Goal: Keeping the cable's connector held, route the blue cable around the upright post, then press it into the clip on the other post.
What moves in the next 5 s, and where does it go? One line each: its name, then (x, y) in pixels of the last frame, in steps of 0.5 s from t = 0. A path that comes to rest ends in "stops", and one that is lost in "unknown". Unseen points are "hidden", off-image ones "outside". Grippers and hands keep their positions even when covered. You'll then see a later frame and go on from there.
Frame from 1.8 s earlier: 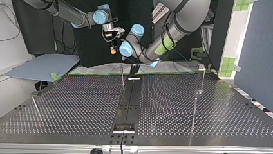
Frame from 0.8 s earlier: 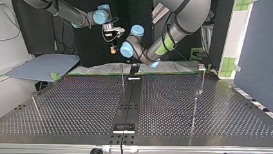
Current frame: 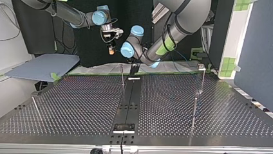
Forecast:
blue cable: (164, 66) (163, 67) (163, 69) (163, 71) (163, 74) (163, 76) (162, 77) (159, 75) (153, 69) (151, 67) (149, 65)
robot's left gripper: (130, 62) (133, 65) (132, 67) (131, 68) (131, 68) (132, 71) (135, 75) (136, 77) (139, 77) (140, 77) (142, 78)
robot's right gripper: (113, 51) (110, 54) (107, 56) (101, 59) (100, 57) (100, 59) (99, 63) (96, 65) (92, 65) (90, 67) (90, 70)

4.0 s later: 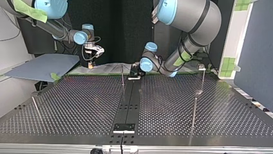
blue cable: (153, 69) (151, 67) (149, 65) (147, 64) (148, 63) (149, 62) (149, 61) (148, 62) stops
robot's left gripper: (139, 77) (140, 77) (142, 78) (138, 74) (130, 67) (130, 64) (130, 61) (130, 63) (130, 69) (130, 70) (129, 76)
robot's right gripper: (92, 65) (90, 67) (90, 70) (92, 68) (98, 66) (101, 63) (101, 62) (98, 65) (98, 65) (97, 67) (95, 71)

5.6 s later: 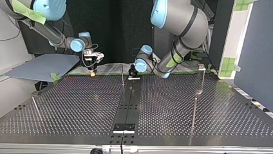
robot's left gripper: (130, 77) (131, 79) (133, 80) (131, 76) (128, 73) (127, 73) (126, 65) (128, 57) (127, 56) (125, 59) (126, 59)
robot's right gripper: (94, 73) (90, 75) stops

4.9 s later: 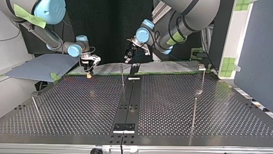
robot's left gripper: (126, 59) (129, 59) (134, 59) (136, 60) (137, 61) (134, 61) (132, 60) (133, 61) (136, 60) (137, 49) (147, 44)

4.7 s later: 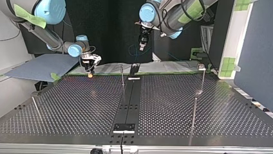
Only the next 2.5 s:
robot's left gripper: (141, 47) (150, 42) stops

